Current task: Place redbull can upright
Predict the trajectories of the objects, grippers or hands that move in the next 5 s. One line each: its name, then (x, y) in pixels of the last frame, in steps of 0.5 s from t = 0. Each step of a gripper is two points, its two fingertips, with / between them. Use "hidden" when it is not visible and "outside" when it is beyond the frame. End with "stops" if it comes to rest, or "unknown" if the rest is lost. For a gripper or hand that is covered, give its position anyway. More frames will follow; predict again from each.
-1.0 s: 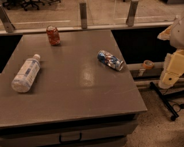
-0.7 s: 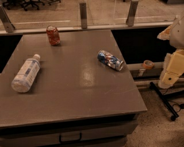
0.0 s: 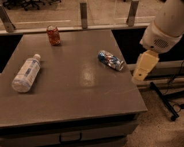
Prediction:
blue and silver Red Bull can: (111, 60) (111, 60) (111, 60) (111, 60) (111, 60) (110, 59) (109, 54) (104, 53) (98, 53) (95, 52) (92, 52)
robot gripper: (136, 81)/(141, 42) (116, 75)/(125, 43) (103, 70)/(113, 42) (97, 66)/(108, 42) (99, 64)/(108, 47) (101, 62)/(107, 51) (100, 57)/(105, 47) (95, 57)/(99, 45) (90, 58)/(93, 44) (87, 57)/(89, 43) (84, 56)/(86, 42)

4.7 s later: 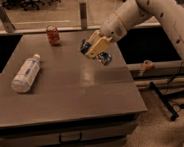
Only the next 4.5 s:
blue and silver Red Bull can: (95, 53) (90, 51) (84, 50) (77, 48) (73, 49) (72, 54) (72, 57) (72, 60) (73, 61) (75, 61)
robot gripper: (87, 57)/(89, 43) (82, 55)/(85, 41) (77, 52)/(80, 39) (70, 49)/(74, 37) (66, 51)/(70, 38) (65, 55)/(70, 42) (65, 58)/(70, 45) (65, 60)/(71, 48) (70, 68)/(75, 45) (77, 75)/(83, 41)

